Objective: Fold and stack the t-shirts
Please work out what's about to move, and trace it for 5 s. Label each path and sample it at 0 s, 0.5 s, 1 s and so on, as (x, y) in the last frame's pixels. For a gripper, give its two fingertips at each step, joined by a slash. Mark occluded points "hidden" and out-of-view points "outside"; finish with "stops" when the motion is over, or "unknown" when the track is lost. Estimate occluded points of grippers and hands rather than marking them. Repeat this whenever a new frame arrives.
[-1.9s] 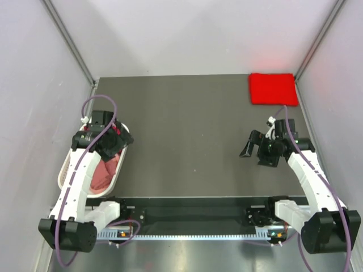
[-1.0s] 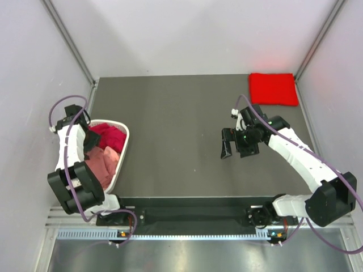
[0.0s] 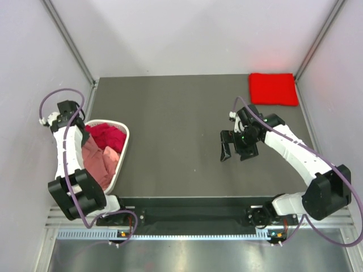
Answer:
dusty pink t-shirt: (95, 162) (95, 160) (96, 161) (96, 160) (95, 158) (96, 145) (94, 98) (173, 104) (190, 138) (193, 142) (193, 141)
robot's left gripper: (79, 149)/(82, 145) (87, 155)/(89, 152) (89, 155)/(93, 149) (89, 154)/(89, 154) (84, 147)/(84, 147) (85, 117)/(85, 117) (85, 25)/(85, 25) (182, 25)/(182, 25) (202, 101)/(202, 101) (203, 177)/(203, 177) (199, 179)/(199, 179)
robot's right gripper: (222, 160)/(241, 159) (220, 159)/(239, 158) (220, 159)/(239, 158) (220, 160)/(238, 159) (219, 159)/(238, 158) (219, 159)/(237, 158) (217, 159)/(236, 158) (219, 156)/(238, 155) (225, 151)/(246, 151) (230, 148)/(250, 155) (230, 142)/(243, 150)

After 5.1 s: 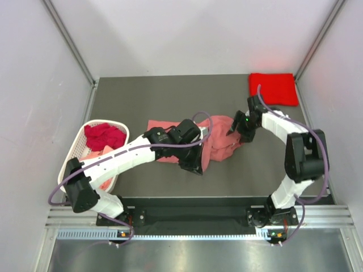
dusty pink t-shirt: (193, 141) (197, 137) (203, 144) (203, 144) (203, 144) (203, 144) (202, 142) stops
robot's left gripper: (202, 174)/(202, 174) (234, 158)/(238, 161) (201, 154)/(205, 155) (165, 141)/(173, 139) (170, 146)/(170, 146) (155, 156)/(155, 156) (148, 164)/(148, 164) (149, 163)/(149, 163) stops
robot's right gripper: (227, 135)/(238, 141) (215, 84)/(231, 90) (234, 149)/(251, 153) (232, 171)/(245, 175) (232, 167)/(245, 170) (227, 160)/(237, 163) (224, 149)/(233, 151) (238, 137)/(248, 141) (248, 151)/(256, 154) (253, 152)/(263, 156) (259, 162)/(266, 171)

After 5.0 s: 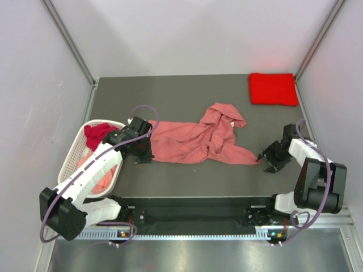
robot's left gripper: (151, 162)/(151, 162) (150, 161)/(150, 161) (149, 160)/(149, 160) (151, 159)/(151, 159) (152, 159)/(152, 159) (153, 158)/(153, 158) (151, 148)/(159, 145) (165, 138)/(171, 136) (164, 137)/(166, 137) (166, 138)/(166, 138) (156, 126)/(156, 126)
robot's right gripper: (258, 162)/(265, 170) (256, 158)/(259, 164) (258, 167)/(258, 167) (225, 172)/(233, 174) (241, 172)/(249, 176) (246, 173)/(251, 176) (250, 172)/(251, 172) (252, 171)/(252, 171) (252, 171)/(252, 171) (252, 171)/(252, 171) (254, 169)/(254, 169)

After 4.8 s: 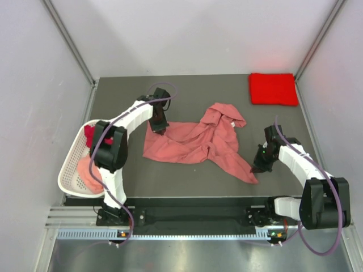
dusty pink t-shirt: (202, 142) (202, 141) (200, 143) (199, 144) (199, 144) (199, 144) (198, 144) (198, 144) (201, 141) (197, 122) (198, 102)
robot's left gripper: (162, 134)/(162, 134) (146, 138)/(146, 138) (144, 177)/(144, 177) (144, 180)/(149, 177) (144, 183)/(151, 179) (148, 182)/(151, 180) (147, 190)/(153, 185) (146, 188)/(151, 184) (148, 175)/(148, 175) (127, 107)/(127, 107) (119, 83)/(119, 83)
robot's right gripper: (252, 171)/(252, 171) (256, 166)/(256, 166) (256, 166)/(256, 166) (256, 165)/(256, 166) (256, 165)/(256, 165) (255, 165)/(255, 165) (254, 166)/(254, 166) (254, 166)/(254, 166) (256, 162)/(256, 162) (281, 120)/(281, 120) (299, 67)/(299, 67)

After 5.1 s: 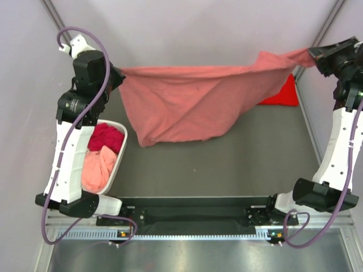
dusty pink t-shirt: (199, 97) (192, 82) (163, 102) (151, 115) (192, 126) (200, 153) (197, 162) (196, 161) (195, 161) (198, 163) (199, 163)
robot's left gripper: (117, 70)/(117, 70) (88, 25)/(88, 25) (97, 25)/(97, 25) (168, 55)/(168, 55) (208, 65)/(208, 65) (163, 121)/(163, 121) (136, 133)/(136, 133) (140, 132)/(140, 132) (145, 135)/(145, 135) (157, 147)/(157, 147) (177, 166)/(180, 166)
robot's right gripper: (311, 49)/(311, 49) outside (351, 4)/(351, 4) (238, 72)/(238, 72) (236, 139)/(238, 139) (232, 153)/(239, 155) (251, 166)/(260, 171) (248, 171)/(256, 175) (226, 157)/(233, 160) (241, 162)/(249, 166) (212, 168)/(220, 169)

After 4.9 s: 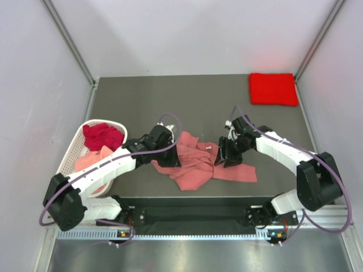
robot's left gripper: (180, 166)/(181, 166) (165, 167)/(174, 166) (162, 168)/(169, 164) (167, 174)/(176, 164) (168, 175)/(174, 168) (171, 171)/(179, 164) (172, 175)/(177, 170) (170, 169)/(170, 169) (154, 158)/(154, 158) (151, 154)/(151, 154) (157, 153)/(157, 153)
robot's right gripper: (215, 164)/(224, 166) (210, 168)/(218, 169) (186, 169)/(195, 169) (213, 158)/(223, 160) (219, 166)/(229, 169) (220, 167)/(230, 170) (221, 170)/(231, 173) (228, 168)/(238, 172) (235, 171)/(246, 175) (213, 161)/(223, 164) (240, 172)/(248, 177)

